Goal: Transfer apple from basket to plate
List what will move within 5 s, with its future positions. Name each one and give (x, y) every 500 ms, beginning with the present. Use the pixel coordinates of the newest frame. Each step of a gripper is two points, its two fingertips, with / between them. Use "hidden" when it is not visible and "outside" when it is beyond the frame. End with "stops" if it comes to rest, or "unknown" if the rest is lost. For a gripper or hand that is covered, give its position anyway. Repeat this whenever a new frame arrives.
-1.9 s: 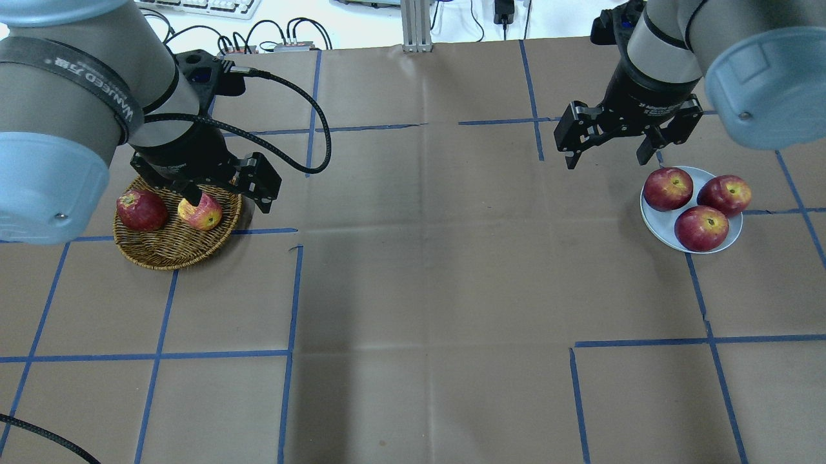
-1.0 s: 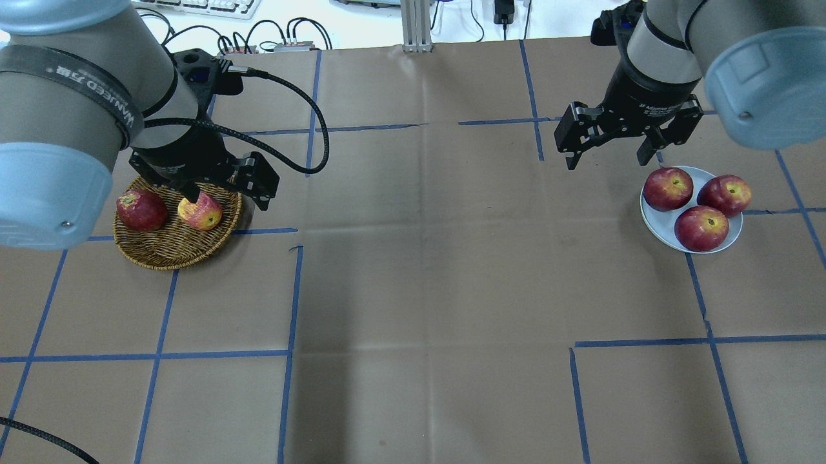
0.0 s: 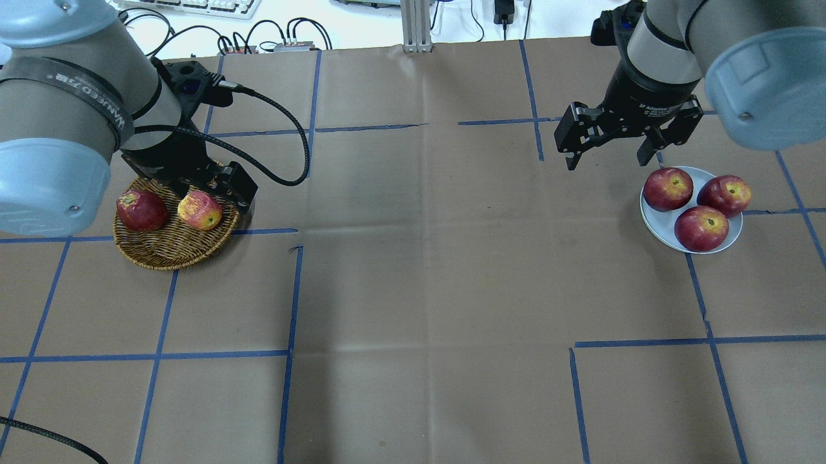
yellow-red apple: (199, 211) (199, 211) (199, 211) (199, 211) (199, 211) (199, 210) (201, 189) (305, 184) (406, 194) (431, 203) (431, 206)
robot's left gripper: (189, 193)/(245, 207) (165, 191)/(208, 210) (176, 182)/(210, 205) (178, 181)/(210, 201) (182, 199)/(213, 217) (189, 205)/(215, 220) (194, 185)/(219, 196) (288, 177)/(319, 184) (396, 193)/(426, 197) (417, 202)/(447, 207) (414, 203)/(445, 210)

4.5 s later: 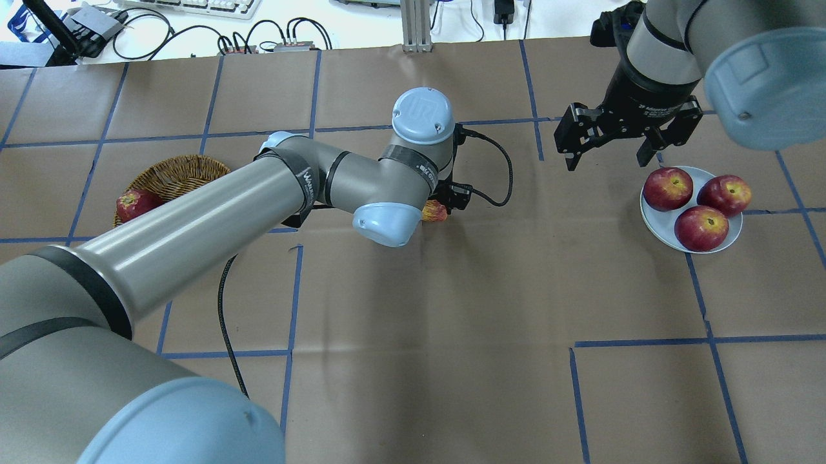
robot's left gripper: (416, 202)/(447, 207) (414, 203)/(445, 210) (405, 195)/(449, 204) (351, 173)/(403, 179) (240, 182)/(305, 187) (193, 204)/(262, 207) (195, 213)/(264, 217) (198, 214)/(266, 216) stops
robot's right gripper: (572, 164)/(637, 161) (572, 165)/(637, 161) (572, 164)/(637, 161) (572, 164)/(637, 161) (569, 158)/(635, 156) (524, 151)/(587, 152) (433, 154)/(488, 159) (406, 178)/(454, 183) (414, 204)/(458, 209) (414, 209)/(457, 214) (418, 201)/(449, 205)

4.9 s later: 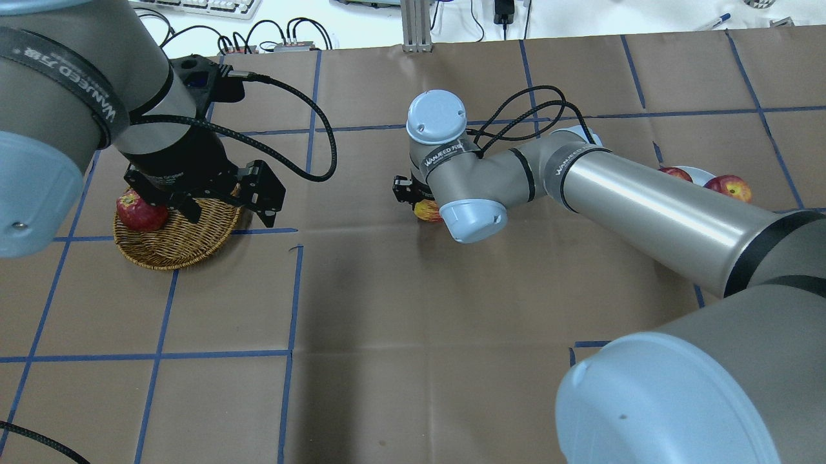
yellow-red apple: (431, 202) (453, 172) (564, 136) (685, 148) (730, 169) (721, 181) (725, 187) (715, 189) stops
robot's right gripper: (418, 204)/(449, 208) (427, 171)/(460, 175) (540, 137)/(579, 138) (662, 156)/(703, 153) (702, 176)/(740, 171) (694, 187)/(728, 182) (700, 192)/(735, 187) (694, 194)/(735, 188) (688, 168)/(739, 160) (654, 152)/(713, 148) (598, 163)/(665, 165)

